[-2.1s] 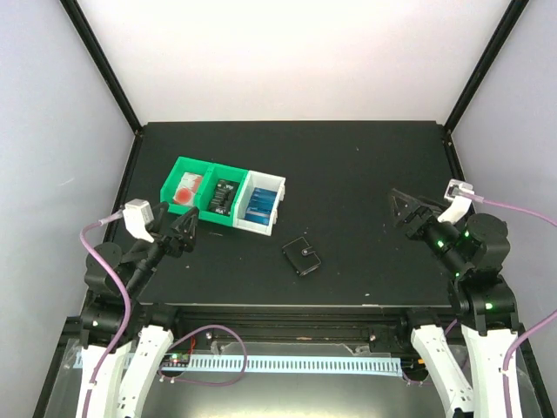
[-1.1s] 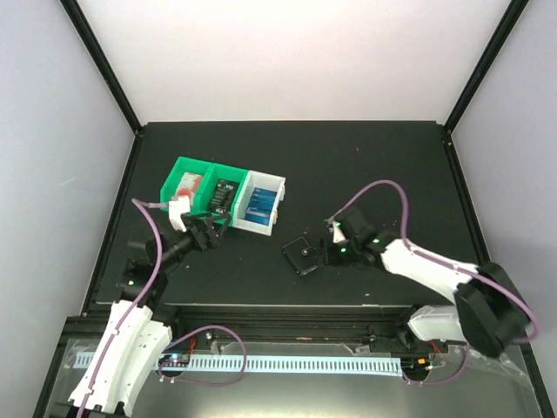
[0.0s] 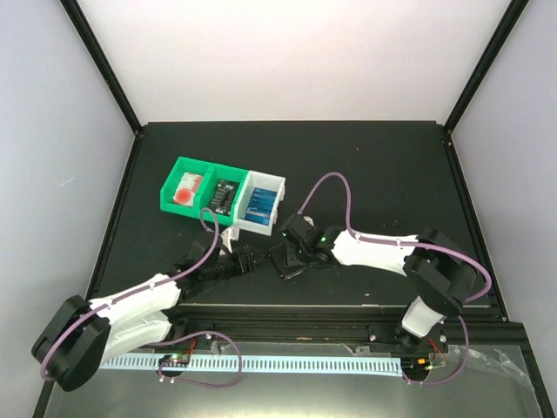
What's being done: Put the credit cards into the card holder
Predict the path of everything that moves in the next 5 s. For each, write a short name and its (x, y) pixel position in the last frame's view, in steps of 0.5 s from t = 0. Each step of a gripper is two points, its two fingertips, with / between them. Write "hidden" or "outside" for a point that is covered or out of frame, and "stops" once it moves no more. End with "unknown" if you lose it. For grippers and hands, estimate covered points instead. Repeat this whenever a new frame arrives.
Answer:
black card holder: (287, 260) (287, 260) (287, 260) (286, 260) (283, 258) (281, 257) stops
robot's left gripper: (253, 262)/(267, 256) (265, 266)/(277, 261) (274, 266)/(283, 263) (276, 265)/(278, 264) (275, 260)/(277, 259) stops
robot's right gripper: (284, 255)/(303, 254) (286, 257)/(301, 253) (288, 257)/(299, 255) (286, 256)/(299, 255) (291, 250)/(307, 248) (297, 255)/(313, 252) (281, 258)/(299, 253) (307, 249)/(322, 248) (313, 256)/(325, 254) (300, 247)/(313, 246) (282, 254)/(292, 251)

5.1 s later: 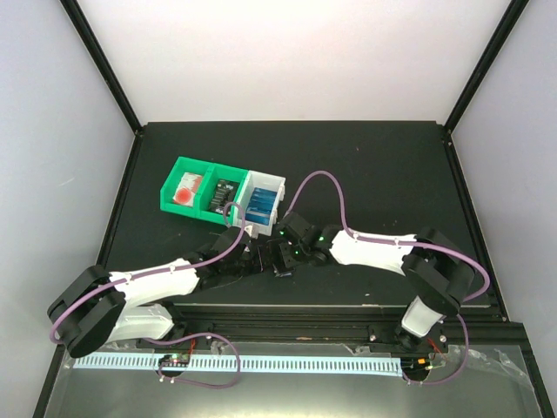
black card holder: (277, 258) (277, 258) (277, 256) (277, 256) (279, 257) (282, 258) (284, 260) (282, 264) (284, 266) (292, 266) (292, 266)
robot's left gripper: (272, 259)/(274, 259) (272, 259)/(274, 258) (272, 257)/(274, 257) (271, 258)/(273, 257) (271, 258)/(273, 258) (262, 259)/(276, 255) (256, 251)/(280, 249) (260, 257)/(281, 254) (260, 262)/(276, 258) (267, 258)/(279, 257) (273, 264)/(283, 262)
robot's right gripper: (284, 254)/(290, 252) (288, 252)/(288, 252) (308, 251)/(309, 251) (291, 251)/(304, 250) (292, 255)/(299, 254) (296, 252)/(297, 252) (299, 249)/(301, 249) (294, 248)/(296, 247) (307, 247)/(308, 247) (319, 250)/(324, 249) (319, 252)/(324, 251)

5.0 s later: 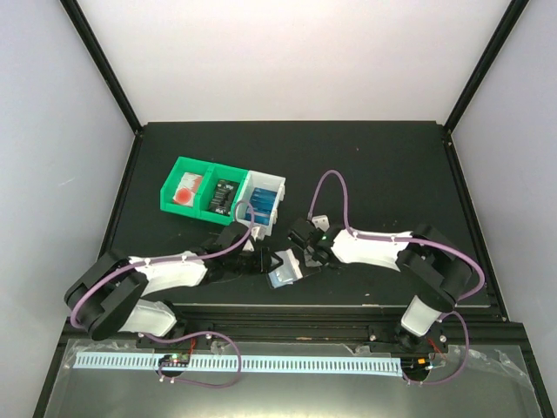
robot's left gripper: (271, 264)/(282, 262) (290, 255)/(299, 254) (302, 259)/(309, 259) (304, 259)/(310, 259) (298, 252)/(305, 253) (264, 231)/(280, 233) (205, 230)/(231, 223) (200, 239)/(217, 227) (204, 238)/(220, 225) (205, 231)/(221, 219) (206, 230)/(221, 218)
robot's right gripper: (319, 251)/(324, 251) (313, 240)/(329, 238) (322, 244)/(336, 243) (313, 258)/(322, 257) (308, 261)/(316, 261) (304, 257)/(313, 256) (276, 230)/(291, 225) (249, 219)/(263, 211) (250, 217)/(263, 209) (251, 217)/(262, 207) (255, 211)/(264, 202)

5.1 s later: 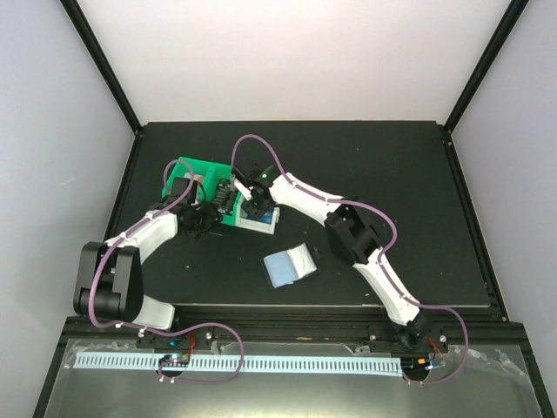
green and white three-compartment bin: (224, 195) (225, 196) (228, 199) (235, 198) (241, 198) stops
blue credit card: (262, 207) (261, 212) (260, 219) (260, 220) (259, 222) (252, 223) (246, 222) (247, 210) (248, 199) (250, 191) (252, 187)
robot's left gripper: (206, 229)/(221, 217) (205, 228)/(220, 218) (207, 226)/(219, 217) (208, 225)/(219, 216) (210, 226)/(220, 218) (211, 226)/(222, 217) (206, 217)/(222, 205) (221, 220)/(236, 207) (238, 214)/(247, 199) (247, 195)/(248, 191) (248, 188)/(248, 187)
robot's right gripper: (253, 214)/(263, 203) (254, 220)/(263, 207) (254, 227)/(260, 219) (250, 233)/(255, 227) (239, 232)/(245, 228) (244, 233)/(247, 232) (249, 220)/(250, 220) (260, 210)/(261, 210) (252, 194)/(254, 195) (251, 191)/(253, 193) (263, 177)/(268, 182)

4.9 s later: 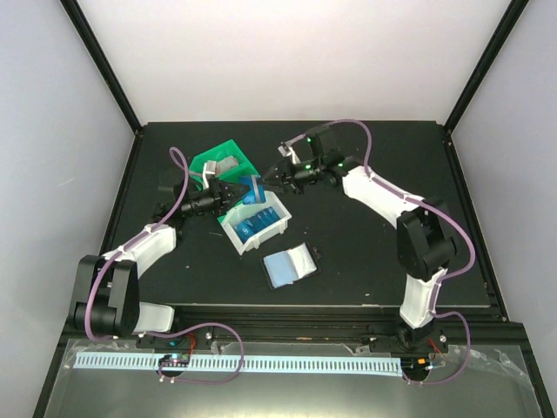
blue credit card: (252, 189) (250, 182) (250, 180) (250, 179) (249, 177) (249, 176) (250, 176) (246, 176) (236, 182) (225, 189) (218, 194)
blue credit card: (253, 189) (252, 182) (252, 180) (251, 179) (251, 177) (251, 176) (252, 175) (258, 171) (268, 168) (266, 186) (254, 217)
robot's left gripper: (248, 189)/(248, 189) (247, 180)/(247, 180) (247, 180)/(247, 180) (247, 180)/(247, 179) (247, 179)/(246, 178) (246, 176)/(246, 176) (245, 176)/(245, 175) (246, 178)/(246, 177) (236, 178)/(236, 177) (218, 189)/(218, 188) (216, 194)/(216, 193)
robot's right gripper: (259, 182)/(264, 187) (263, 175)/(267, 180) (263, 173)/(269, 179) (262, 176)/(265, 179) (261, 177)/(264, 179) (257, 174)/(259, 177) (258, 172)/(258, 173) (261, 174)/(261, 174) (278, 162)/(278, 162) (263, 191)/(264, 191) (257, 212)/(257, 212)

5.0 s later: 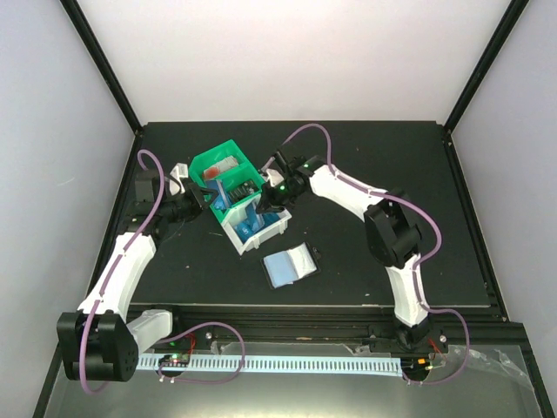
blue credit card: (218, 194) (218, 194) (229, 191) (248, 185) (259, 189) (293, 215) (307, 251) (299, 258) (296, 261) (293, 264) (291, 265)
blue credit card: (254, 216) (250, 226) stops
robot's left gripper: (216, 194)/(216, 193) (216, 194)/(217, 193) (223, 192)/(223, 192) (245, 184)/(246, 183) (252, 191)/(255, 186) (262, 234)/(276, 231) (269, 269)/(283, 271) (265, 269)/(274, 270) (259, 275)/(265, 275) stops
robot's right gripper: (257, 212)/(258, 212) (246, 217)/(255, 217) (252, 201)/(268, 200) (253, 178)/(262, 181) (263, 185)/(263, 186) (305, 223)/(306, 223) (310, 251)/(310, 251) (300, 255)/(300, 255) (296, 253)/(297, 253) (293, 260)/(293, 260) (290, 261)/(291, 261)

